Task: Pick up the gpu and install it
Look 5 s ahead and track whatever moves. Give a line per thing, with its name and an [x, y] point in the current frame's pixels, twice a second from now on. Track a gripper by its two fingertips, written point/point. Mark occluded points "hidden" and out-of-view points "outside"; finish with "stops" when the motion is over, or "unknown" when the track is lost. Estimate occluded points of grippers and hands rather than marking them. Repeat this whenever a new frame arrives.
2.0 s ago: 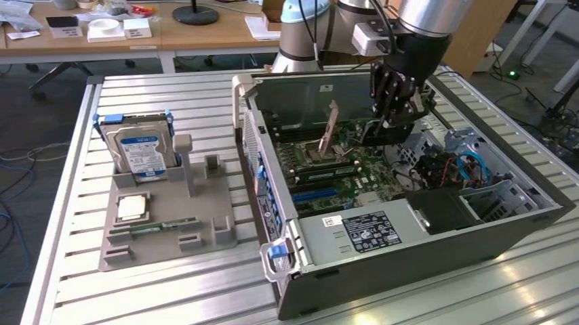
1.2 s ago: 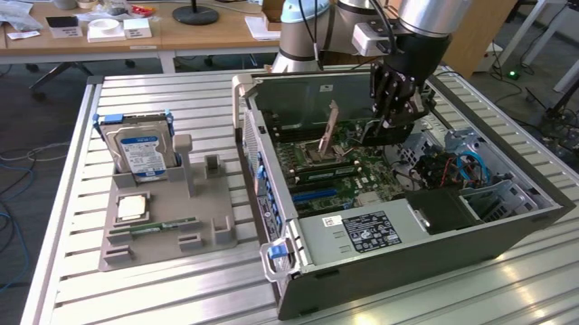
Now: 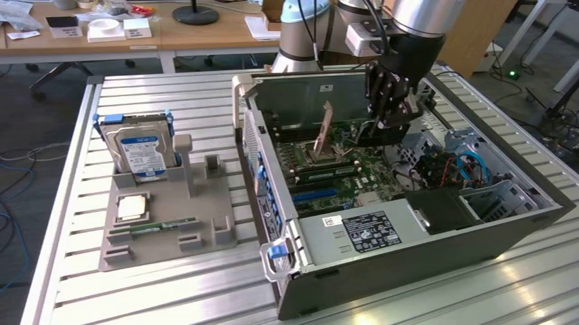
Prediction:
graphics card with metal bracket: [359, 135] [357, 136] [355, 137] [353, 137] [351, 138] [350, 140] [351, 142] [351, 144] [350, 147] [348, 149] [347, 151]
gripper: [370, 129]/[374, 135] [366, 129]/[370, 136] [363, 130]/[367, 137] [362, 130]/[366, 137] [362, 132]/[365, 139] [361, 134]/[365, 141] [362, 137]/[366, 144] [361, 140]/[365, 146] [361, 140]/[365, 146] [359, 142]/[363, 149] [357, 145]/[360, 152]

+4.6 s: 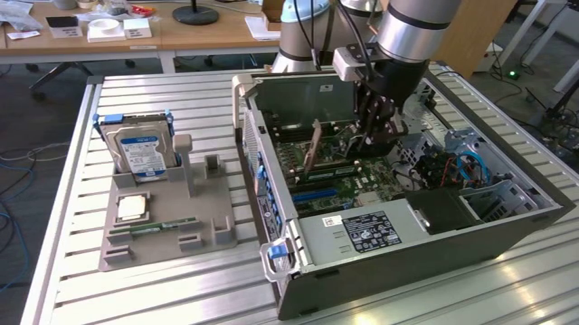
graphics card with metal bracket: [347, 149] [347, 151] [345, 152] [344, 153] [343, 154] [343, 155] [342, 157] [341, 158] [340, 158] [337, 160] [336, 161]
gripper: [359, 143]/[362, 149] [357, 145]/[360, 152] [356, 146]/[359, 153] [354, 147]/[358, 154] [354, 148]/[358, 154] [353, 150]/[357, 157] [353, 151]/[357, 158] [352, 151]/[356, 158] [350, 153]/[353, 160] stops

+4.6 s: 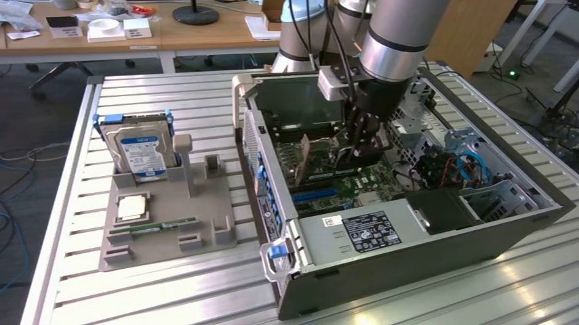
graphics card with metal bracket: [337, 160] [335, 161] [334, 162] [333, 163] [331, 164] [331, 164] [330, 165] [328, 166] stops
gripper: [347, 154]/[351, 161] [345, 155]/[349, 162] [343, 156]/[347, 163] [343, 157]/[347, 164] [342, 158]/[345, 165] [341, 158]/[345, 165] [340, 159]/[343, 165] [338, 159]/[342, 166] [337, 162]/[341, 169] stops

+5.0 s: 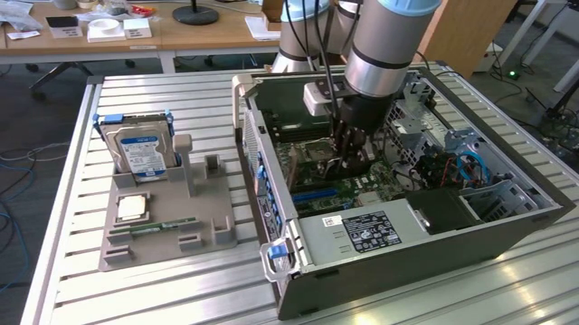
gripper: [337, 164]/[340, 171] [335, 165]/[338, 172] [332, 166]/[335, 173] [330, 167]/[334, 174] [329, 169]/[333, 176] [329, 170]/[332, 177] [329, 171]/[332, 178] stops

